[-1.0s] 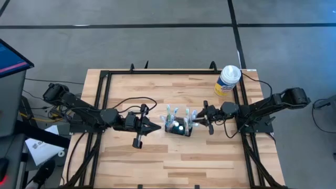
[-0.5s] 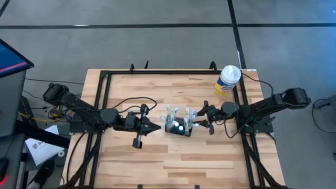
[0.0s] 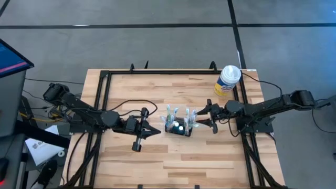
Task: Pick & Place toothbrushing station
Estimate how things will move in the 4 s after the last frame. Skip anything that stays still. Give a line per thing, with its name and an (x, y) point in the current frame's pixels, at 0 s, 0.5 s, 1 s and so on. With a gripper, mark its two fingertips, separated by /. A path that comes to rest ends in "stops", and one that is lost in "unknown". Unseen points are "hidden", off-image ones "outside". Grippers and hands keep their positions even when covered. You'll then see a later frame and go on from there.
robot's left gripper: (161, 132)/(161, 132) (161, 135)/(161, 135) (162, 135)/(162, 135) (143, 121)/(143, 121) (136, 110)/(136, 110) (131, 109)/(131, 110) (127, 108)/(127, 108) stops
robot's right gripper: (196, 121)/(195, 115) (199, 117)/(199, 111) (206, 113)/(205, 107) (217, 109)/(217, 105) stops

